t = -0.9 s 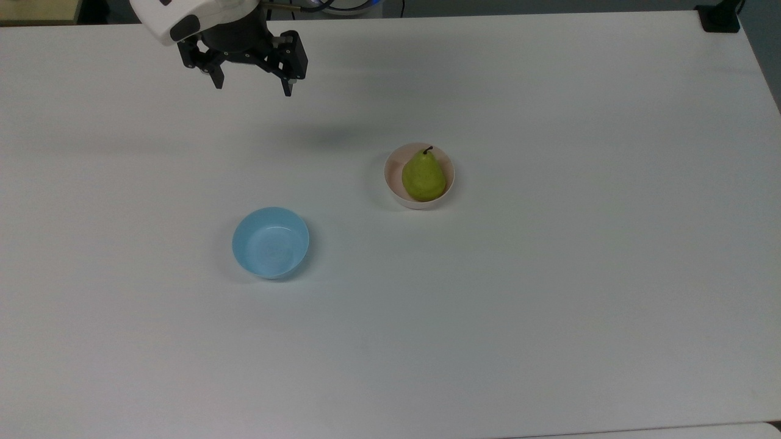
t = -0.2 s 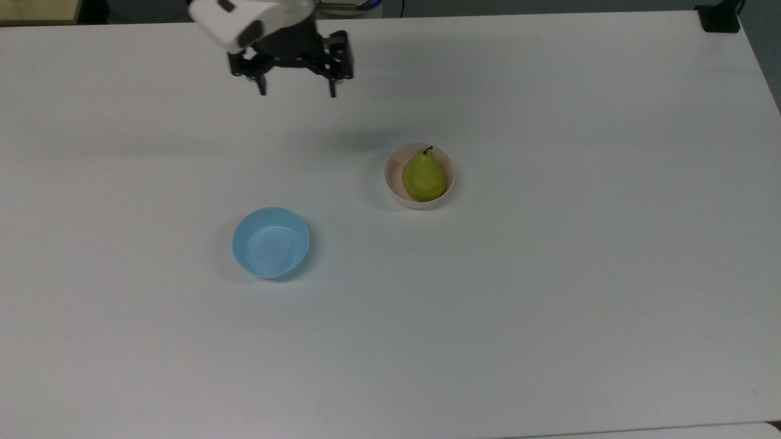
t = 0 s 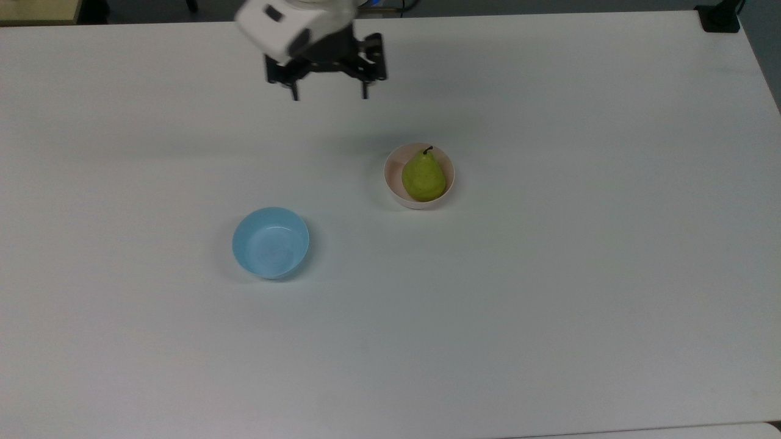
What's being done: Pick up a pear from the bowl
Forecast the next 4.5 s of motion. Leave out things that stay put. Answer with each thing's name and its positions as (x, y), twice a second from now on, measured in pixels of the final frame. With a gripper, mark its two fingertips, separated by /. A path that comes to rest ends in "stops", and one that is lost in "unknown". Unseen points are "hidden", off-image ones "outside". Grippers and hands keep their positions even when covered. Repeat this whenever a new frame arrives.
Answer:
green pear: (423, 176) (423, 176) (423, 176) (421, 176) (402, 159) (345, 134) (297, 147) (298, 167) stops
gripper: (302, 96)/(364, 94) (376, 136)/(431, 127) (399, 181)/(447, 170) (400, 184)/(433, 176) (398, 173)/(431, 164) (316, 136)/(353, 125) (277, 155)/(312, 146) (279, 173)/(318, 162) (265, 164)/(319, 153) (253, 84)/(316, 87)

